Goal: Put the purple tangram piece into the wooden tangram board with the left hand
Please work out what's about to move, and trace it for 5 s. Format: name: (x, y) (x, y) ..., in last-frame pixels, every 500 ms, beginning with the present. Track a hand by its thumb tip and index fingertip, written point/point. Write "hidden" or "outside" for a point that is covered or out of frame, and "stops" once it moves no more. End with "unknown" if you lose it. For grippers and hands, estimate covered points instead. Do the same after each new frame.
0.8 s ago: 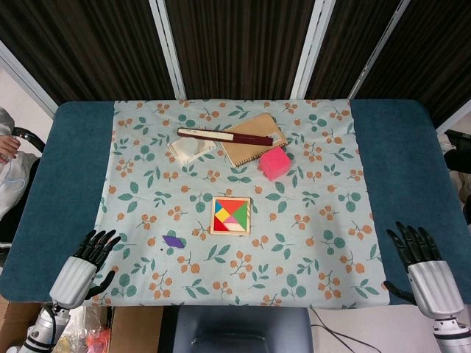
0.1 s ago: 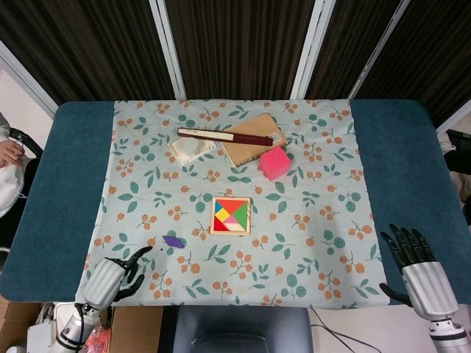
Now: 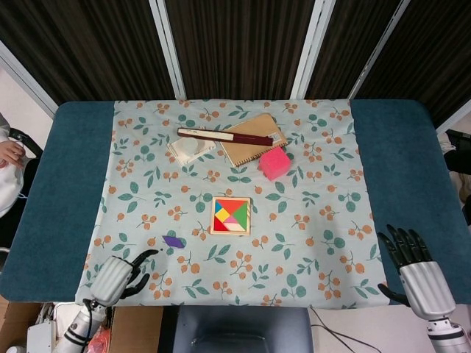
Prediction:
purple tangram piece: (173, 242) (174, 242) (174, 242) (173, 240) (179, 237) (202, 232) (226, 228) (232, 226) stops
left robot hand: (148, 274)/(158, 252) (162, 259)/(169, 241) (173, 246)/(177, 233) (171, 245)/(175, 233) (177, 241)/(180, 231) (200, 237)/(203, 226) (223, 233)/(226, 222) (230, 231)/(232, 220) (231, 230)/(234, 219) stops
right robot hand: (378, 285)/(378, 233) (376, 286)/(375, 234) (375, 288)/(373, 235) (374, 289)/(372, 236) (372, 289)/(369, 236) (372, 288)/(369, 235) (375, 289)/(373, 235) (379, 289)/(378, 235) (381, 290)/(380, 235) (382, 290)/(382, 235) (383, 290)/(384, 235)
person's left hand: (14, 163)/(23, 164) (18, 167)/(30, 166) (26, 171)/(37, 167) (26, 171)/(38, 165) outside outside outside outside outside outside outside
person's right hand: (4, 162)/(6, 165) (11, 194)/(12, 200) (15, 222)/(16, 229) (13, 223)/(14, 228) (16, 217)/(16, 224) (17, 214)/(16, 222) (17, 214)/(16, 222) (15, 214)/(15, 222) (17, 215)/(16, 222) stops

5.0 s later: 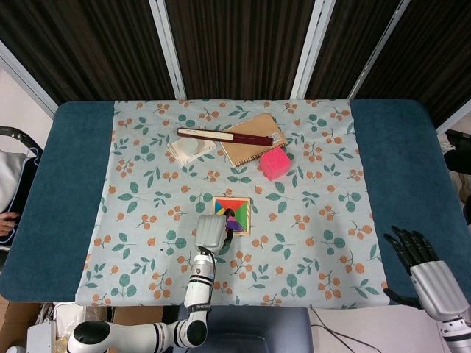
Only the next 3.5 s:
left robot hand: (231, 230)/(234, 216) (231, 230)/(235, 216) (232, 230)/(235, 218) (230, 231)/(233, 220) (229, 233)/(232, 222) (228, 234)/(231, 222) (225, 233)/(228, 217) (187, 232)/(192, 210)
right robot hand: (383, 290)/(384, 235) (383, 290)/(383, 235) (383, 290)/(383, 235) (382, 290)/(382, 235) (382, 291)/(382, 235) (382, 291)/(382, 235) (381, 291)/(381, 236) (376, 292)/(372, 238)

